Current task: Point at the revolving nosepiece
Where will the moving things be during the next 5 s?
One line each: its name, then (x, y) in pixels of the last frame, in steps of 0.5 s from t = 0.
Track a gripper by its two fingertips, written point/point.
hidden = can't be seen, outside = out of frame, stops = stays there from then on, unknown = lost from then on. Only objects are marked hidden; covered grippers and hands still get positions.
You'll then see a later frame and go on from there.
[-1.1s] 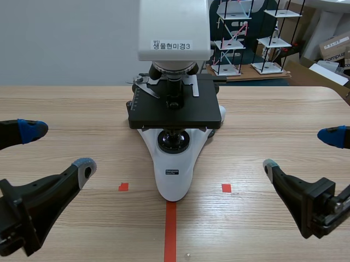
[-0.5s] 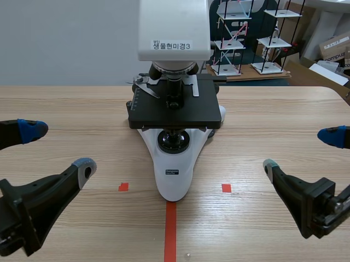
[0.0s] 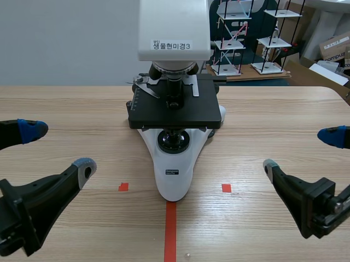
robot's right gripper: (276, 167)/(326, 138) (299, 132)/(307, 127) (272, 67)/(272, 67) (240, 69)/(240, 69) (232, 67)/(232, 67) stops

